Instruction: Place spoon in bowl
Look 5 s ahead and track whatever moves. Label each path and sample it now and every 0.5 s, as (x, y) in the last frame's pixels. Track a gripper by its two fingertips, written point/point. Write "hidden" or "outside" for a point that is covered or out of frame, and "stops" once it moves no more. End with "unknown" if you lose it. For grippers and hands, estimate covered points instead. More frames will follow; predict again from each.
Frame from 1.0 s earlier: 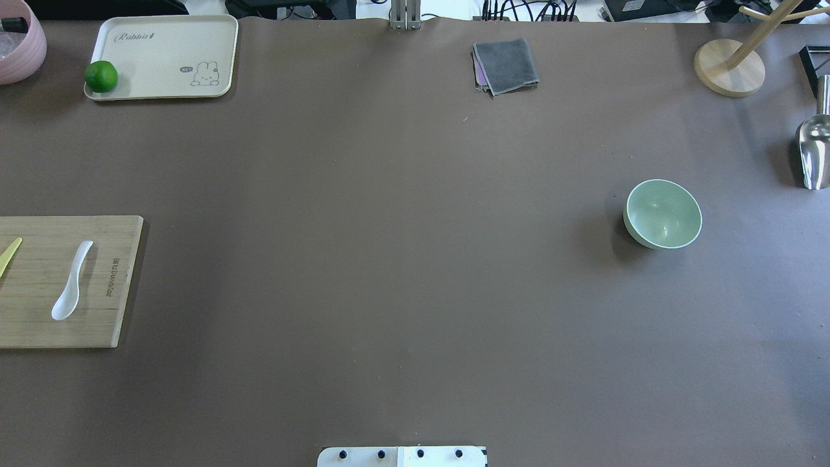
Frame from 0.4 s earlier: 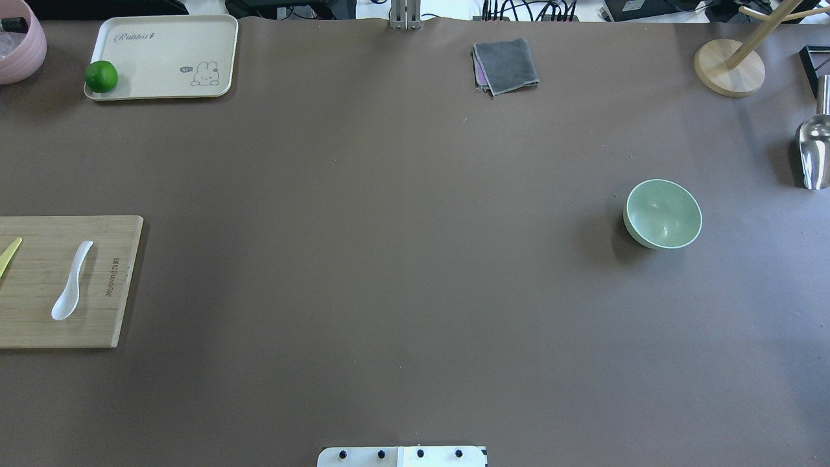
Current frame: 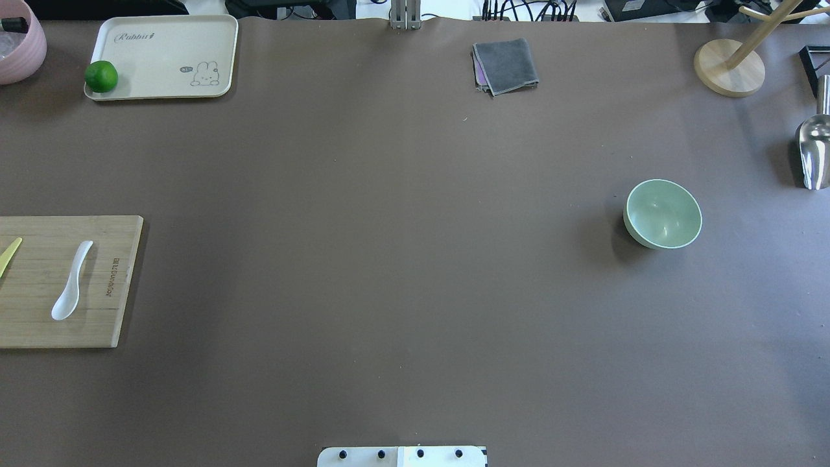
light green bowl: (663, 214) (663, 214) (663, 214) (663, 214) (663, 214) (663, 214) (635, 211) (571, 202) (484, 214) (430, 254) (404, 280)
white soup spoon: (71, 283) (71, 283) (71, 283) (71, 283) (71, 283) (71, 283) (71, 283) (71, 283) (71, 283) (76, 280) (133, 261)
robot's left gripper: outside outside outside outside/(27, 186) (35, 190)/(81, 195) (65, 207)/(110, 214) (67, 229)/(110, 235) (65, 248)/(103, 253) (73, 257)/(104, 262) (89, 258)/(97, 260) (131, 232)/(140, 233)
robot's right gripper: outside outside outside (789, 213)/outside (708, 218)/(749, 216) (686, 218)/(723, 216) (669, 213)/(683, 213) (609, 203)/(611, 203) (518, 218)/(520, 218) (463, 258)/(465, 258) (440, 287)/(442, 288)

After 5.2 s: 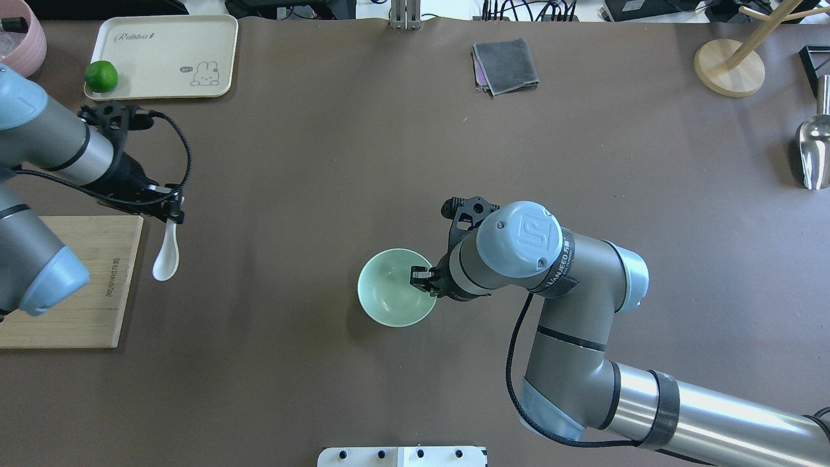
white soup spoon: (167, 249) (278, 246) (335, 260) (384, 277) stops
robot's left gripper: (176, 220)/(184, 220) (280, 218)/(289, 216) (342, 224)/(350, 222) (367, 240)/(376, 237) (316, 228)/(359, 218) (217, 213)/(262, 212) (38, 179)/(79, 194) outside outside outside outside
robot's right gripper: (433, 291)/(439, 291) (452, 271)/(490, 278) (536, 241)/(588, 247) (578, 231)/(630, 233) (589, 229)/(641, 231) (633, 217)/(685, 217) (746, 200)/(798, 195) (827, 189)/outside outside stops

